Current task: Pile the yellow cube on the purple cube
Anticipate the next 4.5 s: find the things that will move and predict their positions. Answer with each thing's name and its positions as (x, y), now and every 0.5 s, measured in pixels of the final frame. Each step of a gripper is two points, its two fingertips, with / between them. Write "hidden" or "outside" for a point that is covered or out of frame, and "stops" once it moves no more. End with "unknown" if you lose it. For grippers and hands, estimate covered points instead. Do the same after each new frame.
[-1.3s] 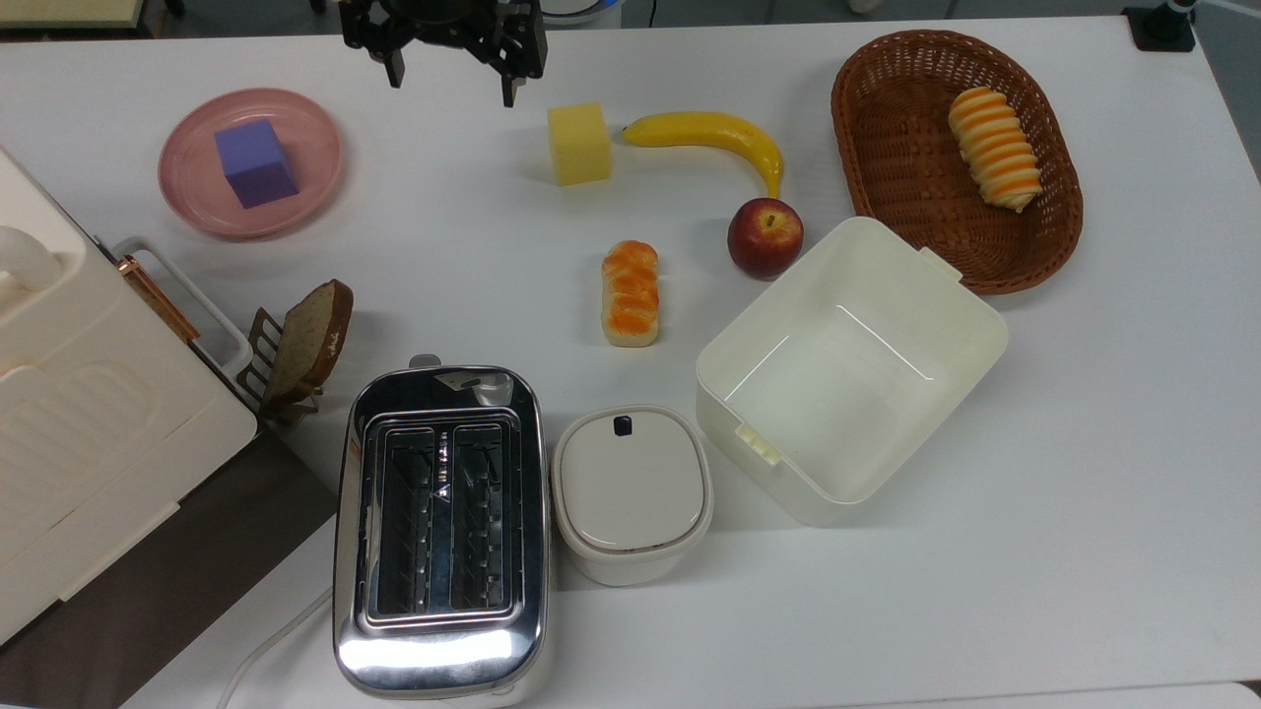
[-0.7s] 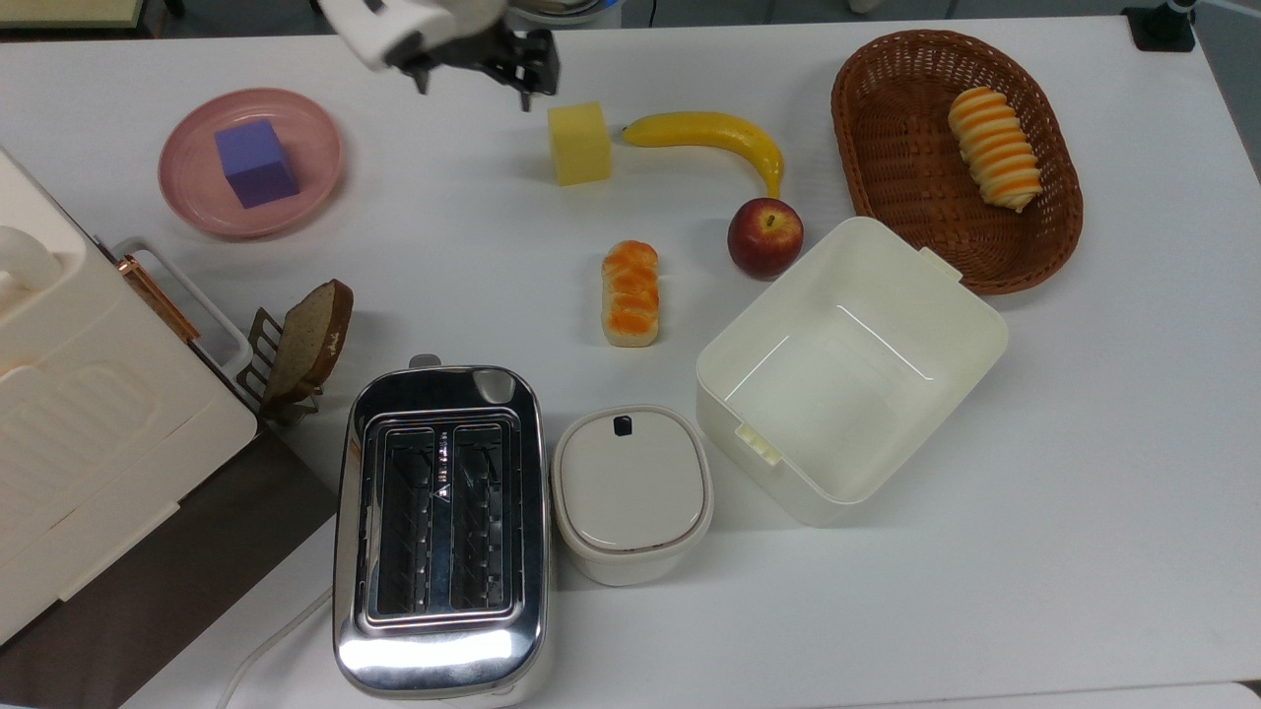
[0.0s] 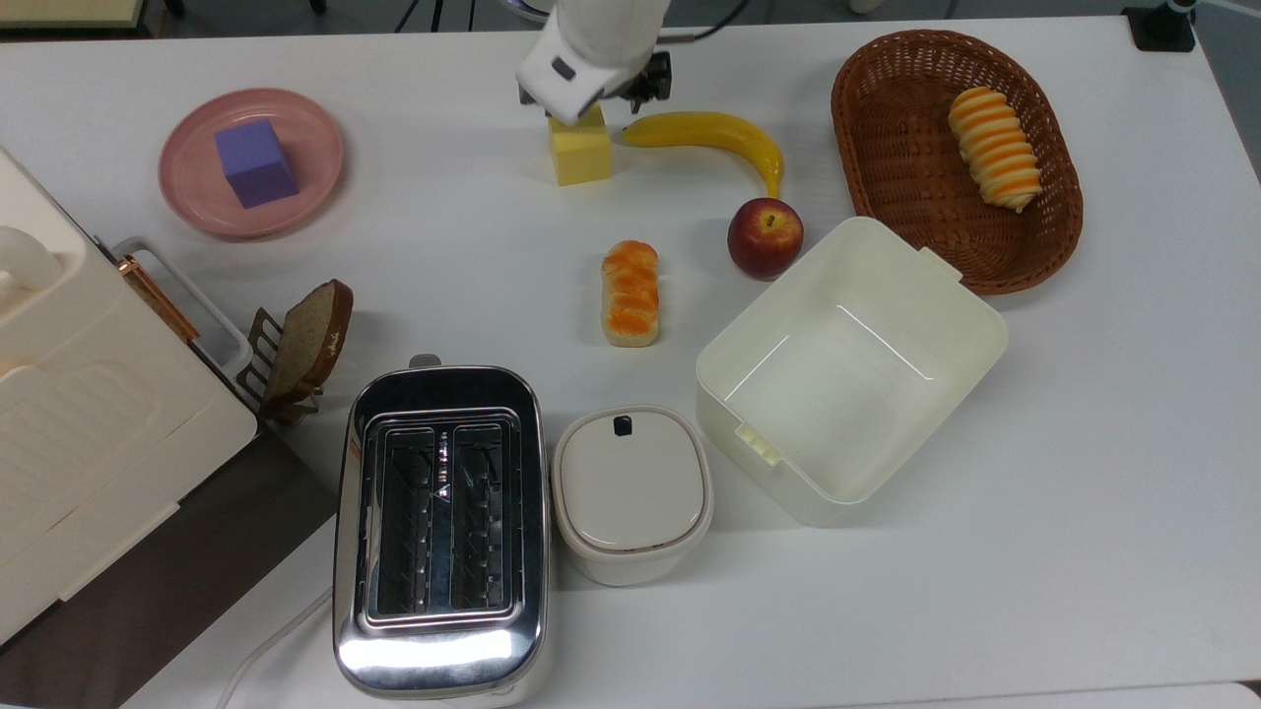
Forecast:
yellow cube: (579, 144) (579, 144) (521, 117) (318, 44) (213, 62) (204, 92) (225, 108) stops
gripper: (553, 105)/(633, 102) (549, 134)/(624, 131) (541, 146)/(589, 145) (273, 28)/(331, 25) (187, 70)/(238, 74) (188, 92)/(241, 99) (204, 117)/(274, 132) (162, 90)/(246, 110) (243, 63)/(347, 82) (390, 81)/(492, 111)

